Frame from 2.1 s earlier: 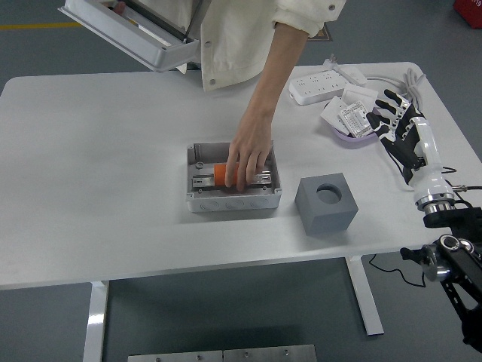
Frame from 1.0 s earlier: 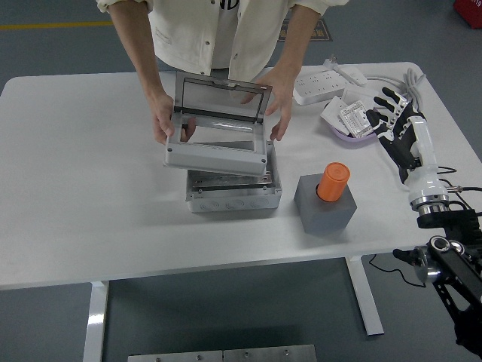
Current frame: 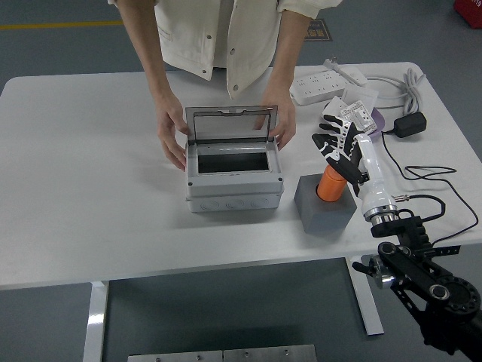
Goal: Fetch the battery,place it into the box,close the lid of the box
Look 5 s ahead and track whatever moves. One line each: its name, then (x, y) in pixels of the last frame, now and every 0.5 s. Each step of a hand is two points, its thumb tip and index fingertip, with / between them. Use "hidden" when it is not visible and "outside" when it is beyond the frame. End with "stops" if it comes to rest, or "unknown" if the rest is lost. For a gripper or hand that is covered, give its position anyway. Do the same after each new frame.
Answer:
orange cylindrical battery: (333, 182) (333, 182) (333, 182) (333, 182) (332, 182) (332, 182) (335, 182) (335, 182) (334, 180) (334, 178) (334, 168)
human hand on the left: (188, 133)/(185, 166) (198, 137)/(185, 161) stops
black and white robot hand: (313, 136)/(319, 125) (310, 147)/(316, 138) (309, 148)/(315, 140) (309, 152)/(316, 145) (307, 159)/(313, 153) (306, 164)/(312, 157) (315, 170)/(316, 158) (319, 176)/(316, 159) (316, 172)/(313, 156) (316, 169)/(313, 153) (314, 159)/(312, 142)

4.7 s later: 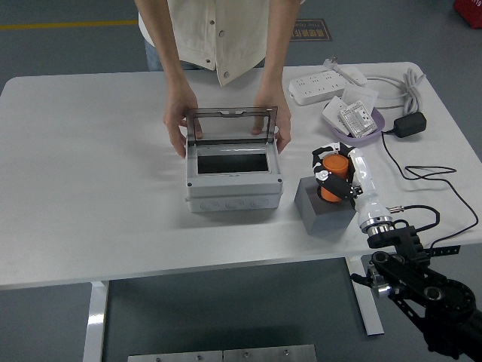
orange cylindrical battery: (334, 178) (334, 162) (311, 133) (271, 138) (244, 140) (238, 140) (238, 147) (244, 158) (248, 162) (247, 161) (235, 160)
human hand on the right: (256, 134)/(276, 139) (256, 134)/(276, 139) (256, 134)/(276, 139) (256, 134)/(276, 139) (256, 134)/(276, 139) (256, 134)/(276, 139) (256, 134)/(276, 139) (256, 134)/(276, 139) (264, 131)/(270, 150) (282, 126)/(279, 156) (274, 129)/(284, 146)
black and white robot hand: (316, 169)/(313, 152) (313, 152)/(312, 135) (285, 132)/(279, 118) (248, 146)/(243, 133) (223, 152)/(217, 141) (216, 151)/(210, 140) (209, 153)/(205, 138) (200, 149)/(201, 125) (194, 131)/(197, 103) (193, 112)/(197, 82) (196, 107)/(208, 85)

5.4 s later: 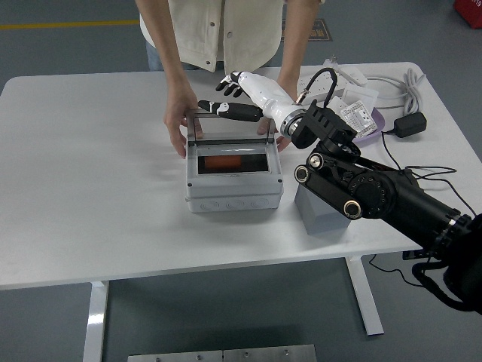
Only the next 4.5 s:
grey box cover with transparent hinged lid: (233, 156) (233, 158) (233, 161) (233, 164) (233, 165) (233, 165) (233, 165) (233, 157) (226, 97) (223, 33)
human hand on the left: (200, 137)/(185, 158) (200, 137)/(185, 158) (200, 137)/(185, 158) (199, 137)/(185, 158) (200, 137)/(185, 158) (200, 137)/(185, 158) (200, 137)/(185, 157) (197, 130)/(183, 151) (177, 74)/(172, 105) (171, 12)/(180, 43)
human hand on the right: (261, 134)/(276, 142) (261, 134)/(277, 141) (261, 134)/(277, 141) (261, 134)/(277, 140) (263, 134)/(277, 139) (262, 135)/(277, 140) (261, 135)/(276, 142) (260, 128)/(277, 138) (252, 72)/(279, 100) (230, 13)/(244, 38)
black and white robot hand: (199, 103)/(216, 90) (194, 127)/(210, 109) (189, 146)/(209, 121) (193, 166)/(209, 137) (204, 167)/(219, 141) (237, 136)/(248, 115) (299, 107)/(304, 89) (352, 102)/(357, 85) (354, 117)/(357, 107) (358, 117)/(361, 107)

